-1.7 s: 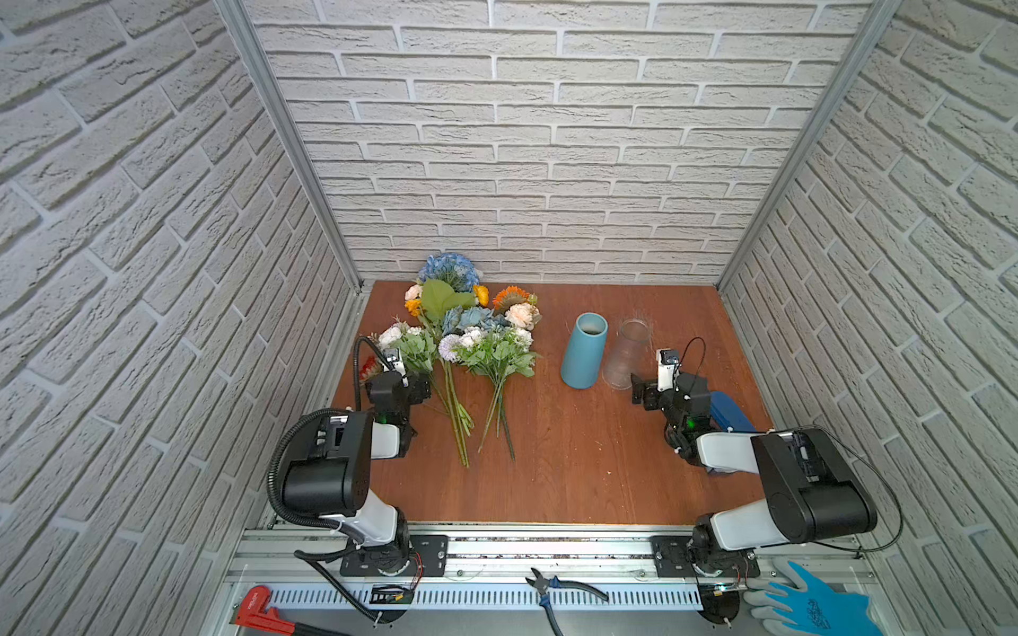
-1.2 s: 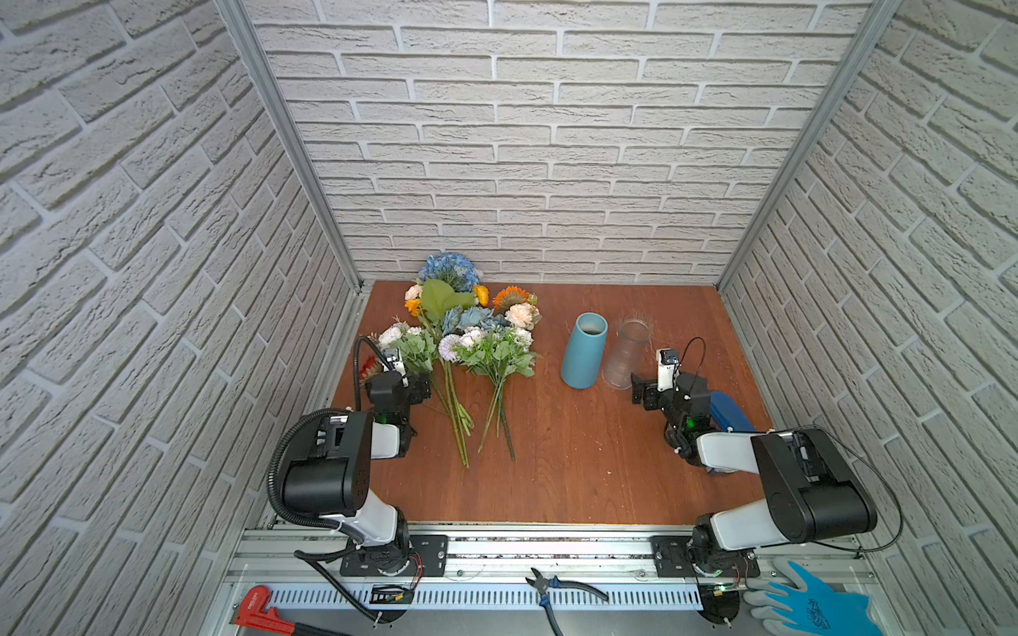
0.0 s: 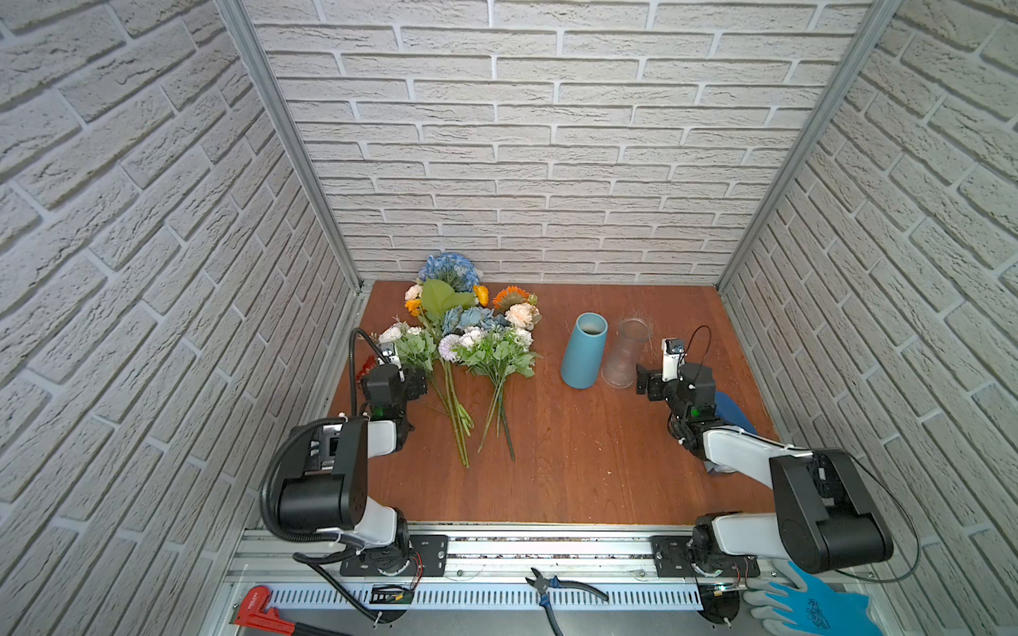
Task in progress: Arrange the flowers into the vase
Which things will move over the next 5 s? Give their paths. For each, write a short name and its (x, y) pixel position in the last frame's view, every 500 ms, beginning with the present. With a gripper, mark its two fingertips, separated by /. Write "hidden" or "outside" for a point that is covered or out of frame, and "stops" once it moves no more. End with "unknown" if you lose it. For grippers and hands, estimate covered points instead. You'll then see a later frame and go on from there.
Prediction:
peach rose stem: (511, 356) (511, 356) (511, 356) (511, 356) (510, 352) (508, 341) (506, 335) (507, 344) (510, 351) stops
robot's left gripper: (380, 375)/(416, 367) (354, 357)/(388, 336) (443, 392)/(469, 385) (479, 414)/(495, 413) (486, 416)/(493, 416) (494, 395)/(495, 395) (493, 393)/(494, 393) (488, 398)/(489, 398) (467, 406)/(492, 399) (428, 407)/(451, 391) (435, 406)/(456, 392)
robot's right gripper: (637, 366)/(674, 363) (658, 366)/(698, 369) (659, 377)/(699, 386) (647, 381)/(680, 389) (643, 381)/(675, 388) (641, 381)/(673, 388) (576, 390)/(596, 387) (504, 409)/(523, 403) (494, 383)/(507, 382) (493, 367)/(506, 365) (486, 366)/(501, 362)

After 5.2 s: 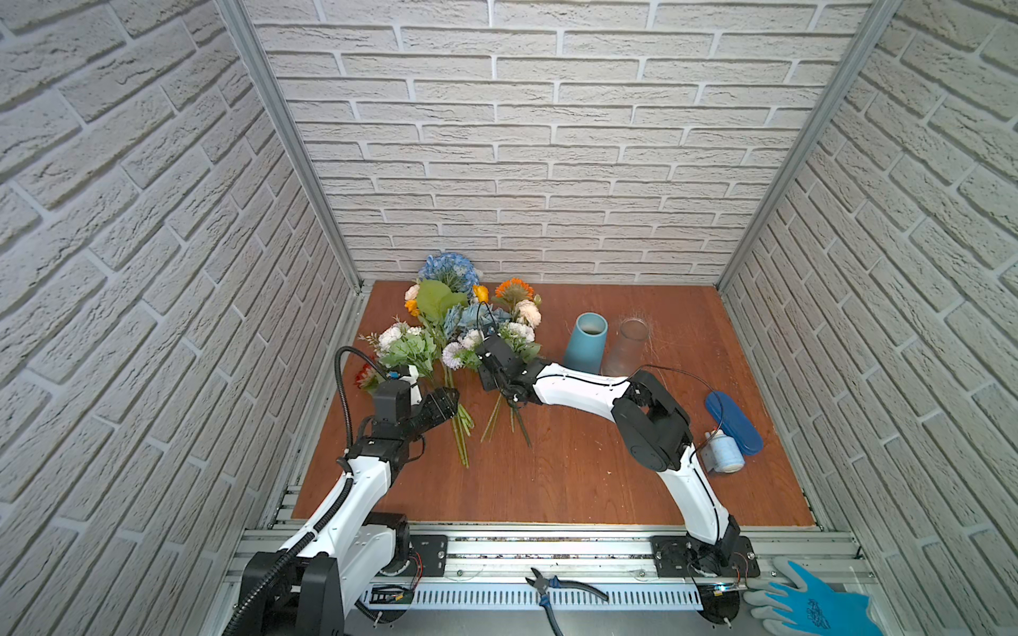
peach rose stem: (514, 353) (515, 353) (513, 345) (512, 337) (513, 331) stops
leafy bunch of small pale pink flowers: (487, 358) (485, 347) (484, 343) (484, 337) (486, 333) (497, 341) stops
dusty blue hydrangea stem: (485, 347) (485, 347) (485, 344) (487, 339) (491, 332) (499, 329) (499, 329) (499, 329) (498, 329) (491, 328) (489, 329)
robot's left gripper: (438, 406)/(458, 392) (467, 414)/(487, 403) (492, 410)/(496, 408) (499, 410)/(499, 410) (491, 430)/(505, 424) (466, 406)/(488, 394) (473, 388)/(493, 376) (486, 355)/(503, 344) (496, 338)/(496, 338) (480, 332)/(481, 332) (464, 333)/(467, 332)
robot's right gripper: (490, 363)/(496, 361) (487, 351)/(489, 350) (486, 346)/(488, 345) (487, 342)/(488, 341) (497, 320)/(499, 320) (499, 339)/(515, 334) (505, 350)/(522, 348) (505, 368)/(520, 368) (513, 373)/(514, 373) (528, 376)/(529, 376) (533, 371)/(534, 371)

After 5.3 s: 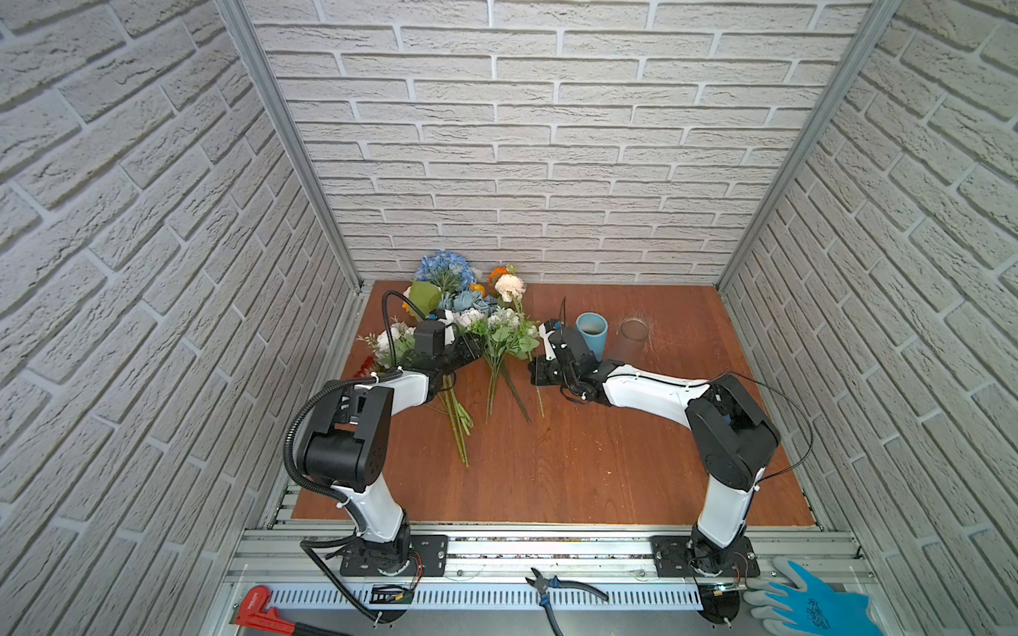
peach rose stem: (520, 328) (523, 287) (548, 226) (559, 190) (562, 185) (576, 214) (582, 252) (589, 274) (598, 270) stops
robot's left gripper: (472, 346)/(484, 338) (466, 349)/(488, 335) (458, 354)/(482, 338) (462, 365)/(487, 350) (465, 365)/(491, 351) (472, 364)/(497, 351) (481, 357)/(507, 346) (473, 358)/(501, 346) (431, 353)/(458, 336) (414, 378)/(437, 354) (406, 400)/(427, 374)
robot's right gripper: (529, 366)/(530, 366) (536, 340)/(537, 340) (555, 302)/(556, 301) (578, 254)/(579, 254) (574, 268)/(575, 268) (585, 303)/(586, 303) (583, 324)/(591, 321) (584, 325)/(595, 321) (580, 327)/(598, 320) (526, 365)/(543, 358) (482, 386)/(499, 381)

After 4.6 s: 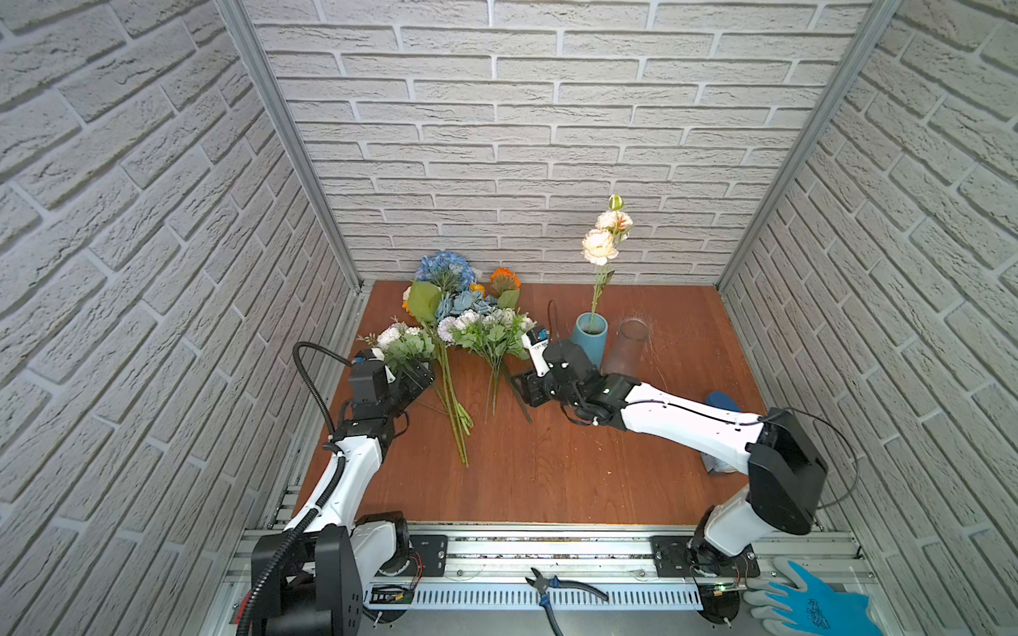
robot's left gripper: (410, 385)/(431, 360) (406, 403)/(428, 377) (414, 399)/(433, 374) (456, 392)/(473, 380) (477, 410)/(492, 402) (488, 407)/(494, 403) (491, 401)/(492, 401) (492, 399)/(492, 398) (481, 378)/(482, 378) (471, 367)/(471, 367) (472, 365)/(473, 365)
robot's right gripper: (514, 377)/(531, 370) (483, 381)/(500, 377) (493, 352)/(505, 351) (496, 361)/(507, 360) (493, 359)/(504, 358) (495, 369)/(505, 369) (490, 374)/(499, 374) stops

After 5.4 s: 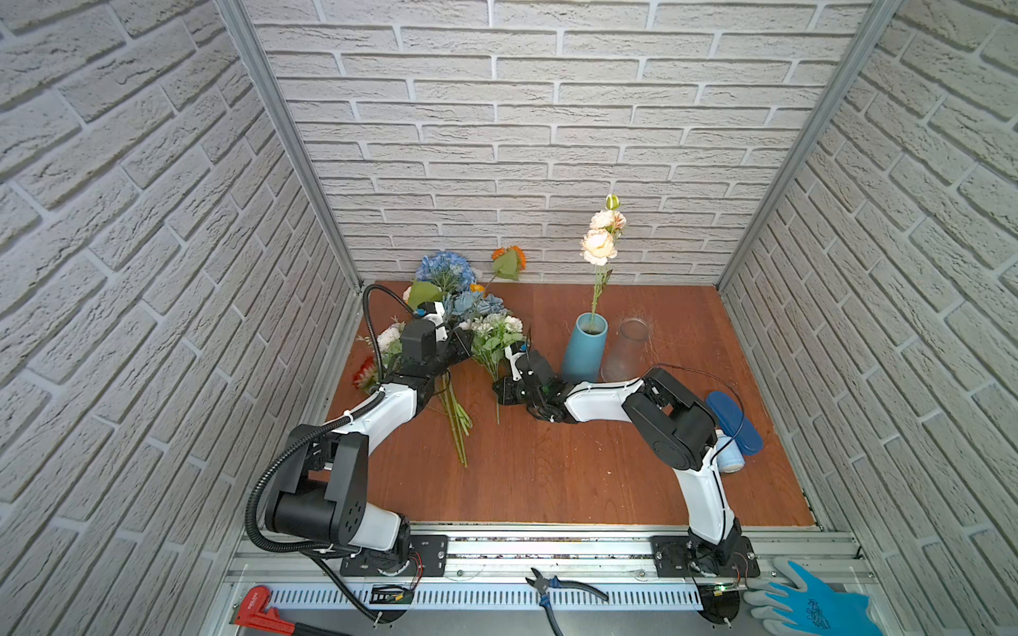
orange flower with large leaf: (493, 285) (485, 276) (489, 275) (517, 290) (538, 288) (535, 281) (530, 279) (530, 260) (549, 219) (582, 174) (585, 181)
robot's left gripper: (472, 334)/(473, 334) (467, 328)/(468, 328) (471, 341)/(472, 341) (487, 360)/(488, 360) (508, 378)/(509, 377) (504, 379)/(504, 379) (504, 381)/(504, 381) (474, 384)/(505, 379) (451, 381)/(479, 366) stops
robot's right gripper: (492, 386)/(494, 386) (491, 388)/(500, 388) (492, 365)/(509, 365) (505, 332)/(521, 332) (517, 312)/(531, 315) (514, 311)/(525, 315) (511, 311)/(514, 312) (518, 317)/(519, 318) (554, 308)/(555, 308) (588, 256)/(590, 255) (579, 252)/(580, 251)

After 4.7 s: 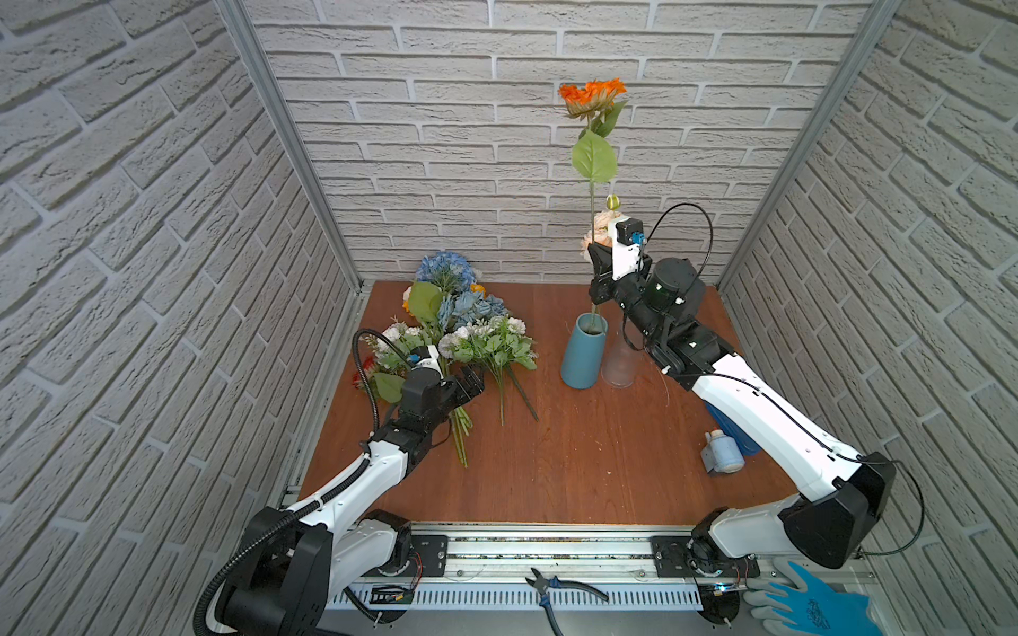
orange flower with large leaf: (593, 159) (583, 194) (585, 244) (567, 267) stops
leafy bunch of small pale pink flowers: (491, 351) (491, 351) (491, 351) (491, 351) (491, 351) (491, 351) (491, 351) (491, 349) (476, 337) (450, 331) (463, 316)
robot's left gripper: (456, 382)/(481, 365) (453, 384)/(478, 367) (451, 385)/(477, 367) (450, 388)/(476, 371) (462, 391)/(486, 379) (482, 388)/(506, 379) (494, 394)/(512, 389) (504, 388)/(505, 388) (485, 376)/(487, 375) (462, 371)/(463, 370) (473, 355)/(474, 355)
robot's right gripper: (589, 247)/(591, 247) (578, 261)/(579, 260) (579, 310)/(580, 310) (575, 315)/(591, 310) (587, 320)/(606, 313) (558, 365)/(575, 358) (536, 395)/(552, 391) (538, 394)/(555, 389) (532, 391)/(560, 384) (514, 390)/(538, 382) (498, 377)/(517, 372)

